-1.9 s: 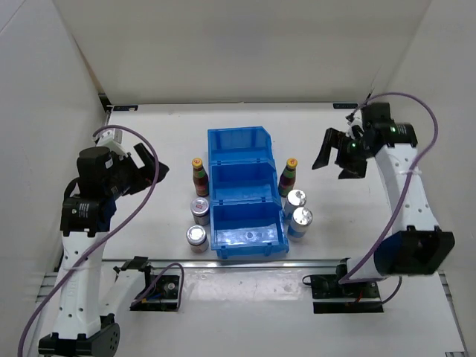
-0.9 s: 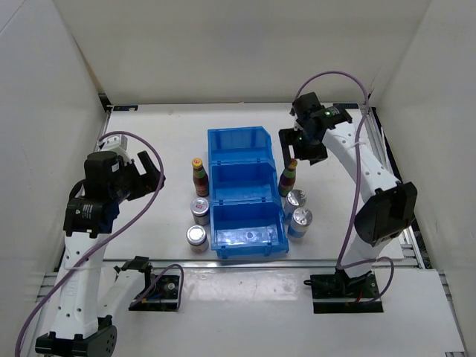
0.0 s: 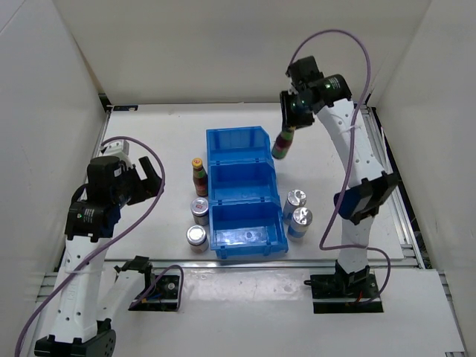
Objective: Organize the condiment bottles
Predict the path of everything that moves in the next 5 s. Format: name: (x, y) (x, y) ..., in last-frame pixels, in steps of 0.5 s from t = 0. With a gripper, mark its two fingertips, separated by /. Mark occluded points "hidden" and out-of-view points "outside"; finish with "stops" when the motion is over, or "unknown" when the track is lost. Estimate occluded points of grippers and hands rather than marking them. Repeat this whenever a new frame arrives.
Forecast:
yellow-capped sauce bottle: (284, 139) (256, 142) stops
yellow-capped sauce bottle: (200, 178) (200, 178) (200, 178) (200, 178) (200, 178) (200, 178) (199, 172) (191, 137) (207, 128) (223, 139) (226, 143)
robot's left gripper: (136, 189)/(162, 181) (135, 190)/(161, 183) (136, 190)/(162, 182) (158, 177)/(181, 171) (187, 157)/(210, 155) (191, 160)/(212, 160) (195, 162)/(205, 162) (185, 124)/(196, 124) (202, 100)/(213, 100) (221, 118)/(231, 118) (219, 125)/(238, 125)
robot's right gripper: (283, 129)/(293, 128) (251, 133)/(260, 131) (246, 137)/(270, 133) (275, 89)/(306, 91) (284, 92)/(313, 96) (293, 96)/(321, 101) (290, 98)/(317, 103) (290, 103)/(317, 107) (298, 103)/(327, 108) (303, 113)/(333, 118) (302, 137)/(331, 141)

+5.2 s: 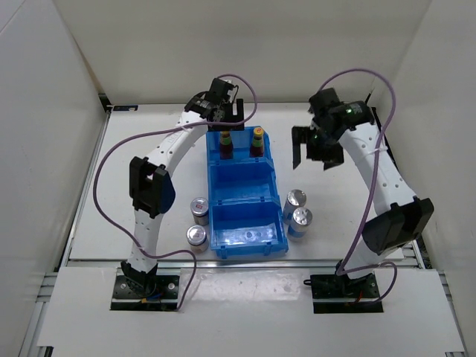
silver-lidded shaker with blue label: (293, 205) (293, 205) (293, 205) (290, 199) (273, 174) (262, 179) stops
silver-lidded shaker with blue label: (299, 223) (299, 223) (299, 223) (299, 223) (299, 223) (299, 223) (299, 223) (301, 224) (282, 204) (247, 170) (226, 167)
robot's left gripper: (216, 130)/(239, 129) (166, 102)/(192, 96) (153, 134)/(181, 132) (137, 139)/(166, 136) (133, 156)/(162, 153) (127, 170)/(157, 167) (124, 181)/(154, 178) (125, 182)/(155, 179) (126, 186)/(155, 183) (129, 191)/(158, 188) (131, 194)/(159, 191)
robot's right gripper: (295, 166)/(324, 168) (291, 206)/(318, 206) (287, 205)/(314, 201) (288, 197)/(306, 193) (266, 179)/(283, 173) (252, 181)/(276, 172) (275, 189)/(303, 183) (296, 226)/(314, 223) (286, 192)/(305, 190) (248, 173)/(266, 166) (220, 173)/(236, 164)

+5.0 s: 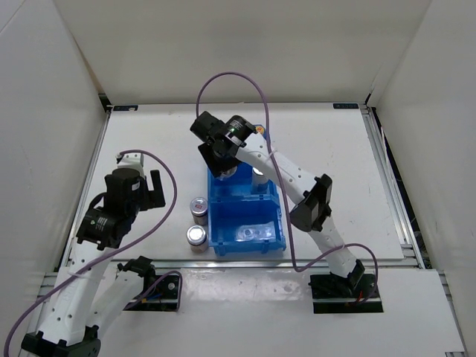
silver-lidded shaker with blue label: (226, 167) (227, 178) stops
short silver-lidded jar: (199, 211) (199, 211) (199, 211) (199, 211) (199, 211) (199, 211) (199, 210) (197, 207) (197, 191) (207, 166) hidden
robot's left gripper: (131, 194)/(159, 191) (134, 194)/(162, 193) (154, 204)/(179, 198) (165, 203)/(189, 197) (180, 183)/(200, 194) (191, 192)/(204, 208) (196, 198)/(207, 214) (196, 203)/(206, 216) (176, 181)/(191, 193) (211, 158)/(226, 174) (256, 195)/(267, 213)
robot's right gripper: (220, 173)/(236, 164) (219, 180)/(238, 169) (207, 168)/(231, 156) (220, 127)/(250, 118) (249, 155)/(278, 145) (284, 161)/(314, 156) (291, 167)/(321, 162) (290, 170)/(320, 164) (290, 173)/(319, 167) (295, 187)/(324, 182) (304, 190)/(334, 187)

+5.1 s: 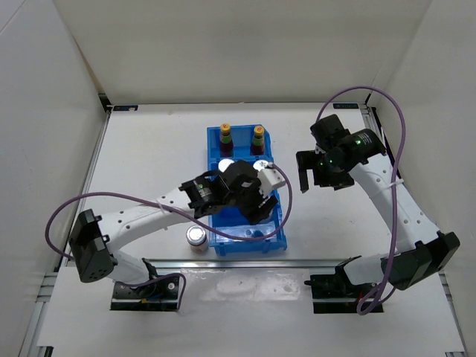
robot's left gripper: (257, 197)/(268, 215) (259, 210)/(271, 225) (254, 178)/(273, 200) (196, 208)/(217, 224) (194, 225)/(217, 236) (184, 224)/(209, 227) (185, 225)/(210, 218) (174, 232)/(199, 224) (177, 234)/(201, 224) (174, 229)/(199, 221) (180, 235)/(205, 228)
robot's right gripper: (304, 190)/(334, 187) (306, 192)/(336, 189) (306, 196)/(335, 193) (302, 196)/(331, 194) (300, 197)/(329, 195) (299, 198)/(327, 195) (297, 198)/(326, 196) (296, 199)/(324, 197) stops

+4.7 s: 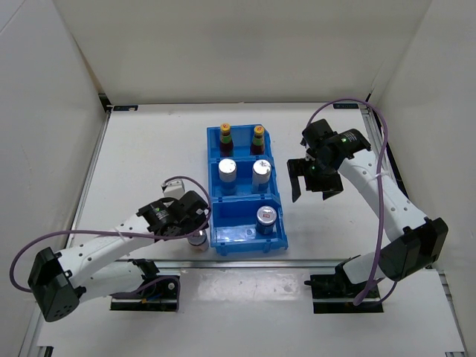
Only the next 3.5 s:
short silver-lidded jar: (198, 238) (197, 239) (198, 240) (203, 219) (210, 198) (229, 213) (233, 223) (233, 223)
robot's left gripper: (177, 231)/(202, 223) (181, 236)/(205, 229) (187, 239)/(210, 233) (185, 227)/(205, 222) (199, 193)/(221, 191) (217, 214)/(237, 217) (224, 215)/(248, 219) (188, 157)/(218, 162)

